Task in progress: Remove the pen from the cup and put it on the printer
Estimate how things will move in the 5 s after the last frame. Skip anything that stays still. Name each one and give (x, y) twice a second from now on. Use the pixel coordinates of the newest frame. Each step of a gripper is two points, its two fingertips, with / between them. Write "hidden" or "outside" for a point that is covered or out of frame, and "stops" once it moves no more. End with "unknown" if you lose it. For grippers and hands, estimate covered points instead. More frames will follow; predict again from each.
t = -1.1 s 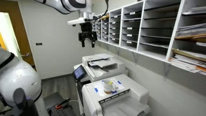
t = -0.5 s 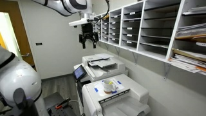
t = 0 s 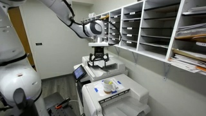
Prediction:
yellow pen: (109, 87) (109, 87) (109, 87) (109, 87) (109, 87) (109, 87) (109, 87) (109, 87) (109, 87) (109, 85) (109, 74)
gripper: (105, 67)/(94, 67) (106, 69)/(96, 69) (110, 76)/(100, 77) (113, 77)/(108, 79) (110, 78)/(108, 79) (109, 80)/(107, 82) (109, 81)/(108, 82) (110, 82)/(108, 84) (110, 83)/(110, 84) (110, 81)/(110, 81) (110, 71)/(110, 72)

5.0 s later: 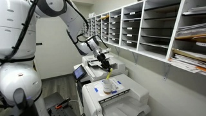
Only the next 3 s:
yellow pen: (109, 74) (105, 73) (102, 77) (101, 81) (102, 85) (103, 86) (103, 86)
gripper: (110, 71)/(110, 72) (107, 70)/(106, 70) (103, 74)/(103, 75) (102, 79)/(102, 79) (103, 79)/(103, 80) (104, 76)/(103, 77) (105, 73)/(102, 75)

